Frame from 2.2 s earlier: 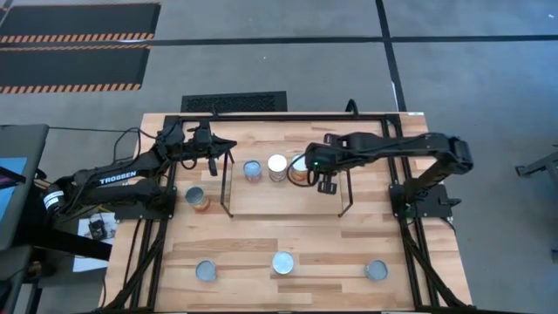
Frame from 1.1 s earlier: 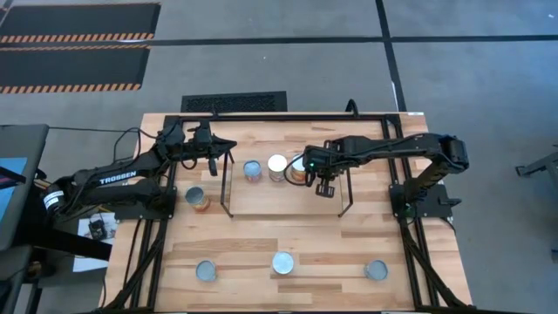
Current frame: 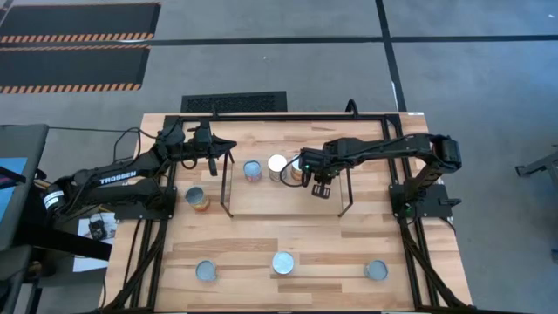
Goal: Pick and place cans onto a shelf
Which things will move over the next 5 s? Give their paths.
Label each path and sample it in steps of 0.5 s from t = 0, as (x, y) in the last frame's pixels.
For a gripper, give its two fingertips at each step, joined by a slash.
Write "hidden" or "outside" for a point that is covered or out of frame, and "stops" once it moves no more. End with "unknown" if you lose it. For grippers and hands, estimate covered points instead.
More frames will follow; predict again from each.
tall grey-label can: (282, 263) (282, 263) (282, 263) (282, 263) (282, 263) (282, 263) (282, 263) (282, 262) (283, 260) (279, 238) (276, 214)
robot's left gripper: (237, 143)/(237, 143) (237, 143)/(237, 143) (238, 148)/(238, 148) (237, 158)/(237, 158) (240, 176)/(240, 176) (239, 195)/(239, 195) (242, 220)/(242, 220) (246, 230)/(246, 230) (241, 223)/(241, 223) (230, 209)/(230, 209) (226, 205)/(226, 205)
robot's right gripper: (318, 177)/(319, 173) (314, 174)/(314, 174) (298, 184)/(298, 184) (302, 209)/(302, 209) (309, 239)/(309, 239) (320, 264)/(320, 264) (297, 272)/(297, 271) (291, 277)/(288, 269) (288, 272)/(287, 267) (283, 254)/(283, 254) (275, 212)/(275, 212)

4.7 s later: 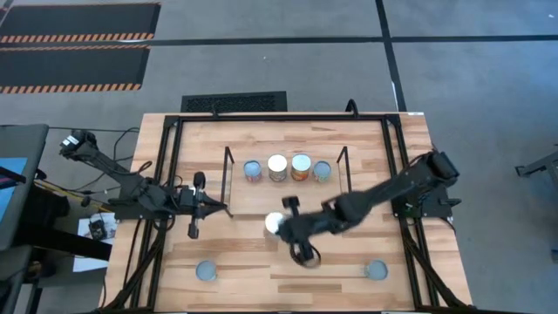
tall grey-label can: (276, 225) (276, 206) (277, 187) stops
robot's left gripper: (228, 206)/(228, 206) (226, 205)/(226, 205) (226, 205)/(226, 205) (226, 205)/(226, 205) (226, 205)/(226, 205) (226, 206)/(226, 206) (219, 205)/(219, 205) (213, 224)/(213, 224) (197, 207)/(198, 212) (198, 196)/(200, 204) (200, 196)/(201, 202)
robot's right gripper: (276, 232)/(276, 232) (274, 206)/(274, 206) (275, 194)/(275, 194) (275, 194)/(275, 192) (275, 192)/(275, 189) (283, 212)/(283, 211) (303, 227)/(303, 227) (305, 255)/(305, 255) (310, 262)/(310, 262) stops

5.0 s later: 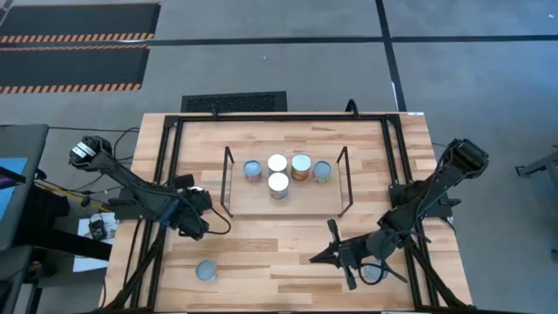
tall orange-label can: (198, 199) (199, 197) (199, 196) (201, 212) (223, 254) (256, 241) (283, 231) stops
robot's left gripper: (200, 196)/(201, 202) (199, 192)/(201, 198) (199, 196)/(199, 196) (196, 211)/(196, 211) (213, 254)/(213, 254) (262, 246)/(262, 246) (276, 233)/(276, 233) (280, 234)/(280, 235) (285, 233)/(284, 237) (266, 238)/(266, 238) (226, 227)/(226, 227)
robot's right gripper: (311, 262)/(311, 262) (311, 262)/(311, 262) (311, 262)/(311, 262) (311, 262)/(311, 262) (311, 262)/(311, 262) (314, 266)/(314, 266) (317, 268)/(317, 268) (317, 268)/(317, 268) (317, 268)/(317, 268) (318, 262)/(318, 262) (303, 242)/(303, 241)

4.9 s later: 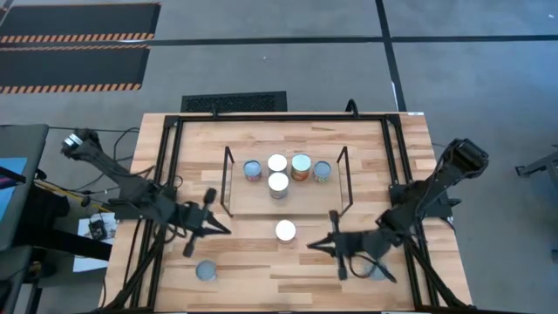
tall orange-label can: (285, 232) (285, 232) (285, 232) (285, 232) (285, 231) (290, 230) (295, 209) (298, 195) (299, 189) stops
robot's left gripper: (231, 233)/(231, 233) (218, 216)/(218, 216) (217, 212)/(217, 213) stops
robot's right gripper: (307, 246)/(307, 246) (293, 245)/(293, 244) (282, 249)/(283, 239) (281, 240)/(282, 232) (282, 239)/(284, 231) (289, 240)/(289, 240) (300, 219)/(300, 218) (299, 201)/(299, 201) (298, 195)/(298, 194) (298, 194)/(298, 189) (300, 201)/(300, 198)

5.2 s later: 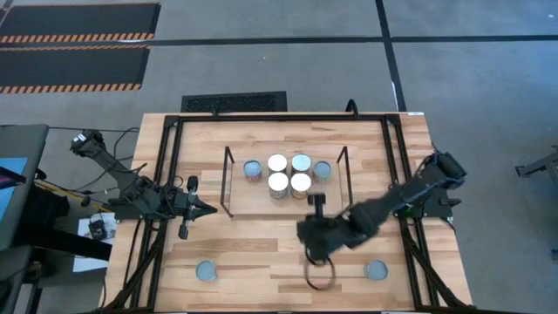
short grey-lidded can: (376, 270) hidden hidden hidden hidden (329, 250) (319, 187) (322, 189) hidden hidden hidden
robot's right gripper: (297, 222)/(297, 222) (333, 272)/(333, 272) (370, 279)/(372, 275) (366, 280)/(374, 272) (366, 274)/(367, 274) (325, 267)/(325, 267) (321, 206)/(321, 205) (328, 206)/(328, 206) (324, 201)/(324, 200) stops

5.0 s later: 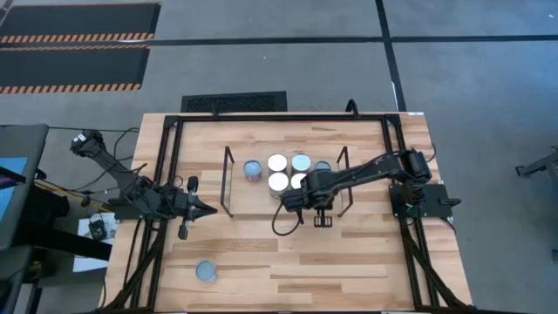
short grey-lidded can: (206, 270) (206, 270) (206, 270) (206, 270) (206, 270) (206, 270) (206, 270) (206, 270) (206, 271) (223, 268) (241, 266)
robot's left gripper: (217, 212)/(217, 212) (217, 211)/(217, 212) (217, 211)/(217, 212) (217, 211)/(217, 212) (215, 220)/(215, 220) (214, 255)/(214, 255) (199, 277)/(199, 278) (202, 274)/(198, 280) (201, 274)/(201, 274) (217, 279)/(217, 279) (230, 271)/(230, 271)
robot's right gripper: (326, 200)/(326, 198) (325, 195)/(326, 192) (325, 193)/(326, 187) (325, 201)/(325, 196) (311, 239)/(311, 239) (328, 249)/(328, 249) (328, 250)/(328, 250) (328, 251)/(328, 250) (328, 251)/(328, 250) (326, 247)/(326, 246) (319, 243)/(319, 242)

